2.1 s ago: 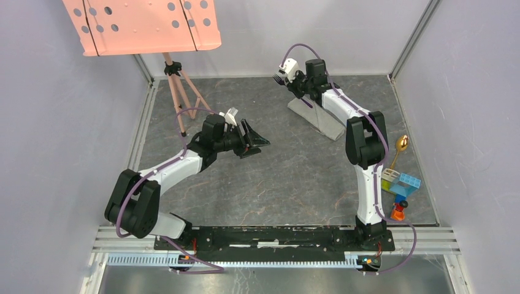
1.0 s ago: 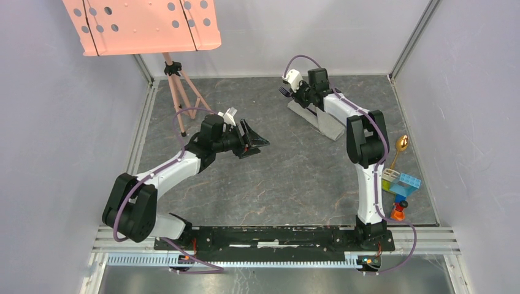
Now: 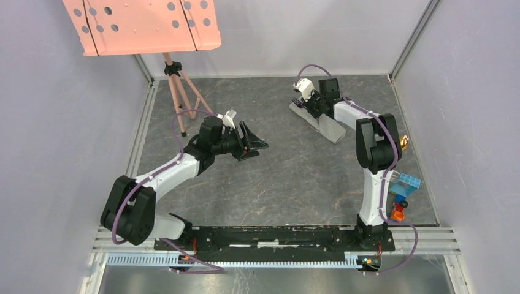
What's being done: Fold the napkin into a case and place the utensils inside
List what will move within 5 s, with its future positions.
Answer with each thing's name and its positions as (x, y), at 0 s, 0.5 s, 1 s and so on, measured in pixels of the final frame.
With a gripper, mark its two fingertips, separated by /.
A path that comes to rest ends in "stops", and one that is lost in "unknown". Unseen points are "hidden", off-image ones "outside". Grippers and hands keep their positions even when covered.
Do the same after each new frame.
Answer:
purple fork: (310, 113) (313, 114) (316, 115) (319, 117) stops
robot's left gripper: (260, 153)/(268, 146) (259, 155)/(267, 148) (259, 155)/(267, 148) (259, 156)/(267, 149) (259, 156)/(267, 149) (259, 156)/(267, 149) (259, 156)/(267, 150) (259, 158)/(267, 151) (257, 160)/(264, 154) (253, 165)/(261, 159) (253, 167)/(261, 161)
robot's right gripper: (309, 110)/(309, 110) (315, 111)/(315, 111) (318, 112)/(318, 112) (316, 114)/(319, 111) (313, 112)/(315, 110) (314, 111)/(314, 111) (317, 113)/(317, 113) (315, 111)/(325, 103) (377, 107)/(401, 110) (390, 149)/(405, 155) (391, 154)/(397, 157)

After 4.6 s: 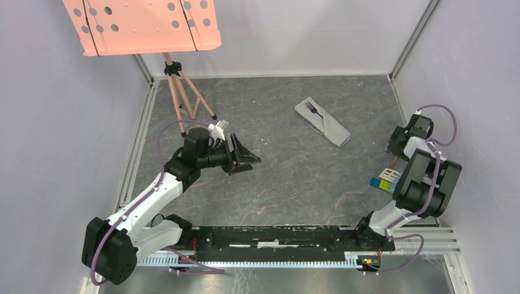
gold spoon: (397, 154) (393, 154) (384, 146) (336, 100) (306, 93) (303, 99) (306, 105) (308, 112) (313, 119) (319, 124) (321, 124)
robot's right gripper: (389, 151)/(403, 157) (391, 154)/(397, 156) (385, 144)/(385, 144) (334, 84)/(334, 84) (301, 96)/(301, 96) (300, 99)/(300, 99) (304, 103)/(304, 103) (306, 111)/(306, 111) (313, 118)/(313, 118) (317, 123)/(317, 123) (320, 124)/(322, 123)

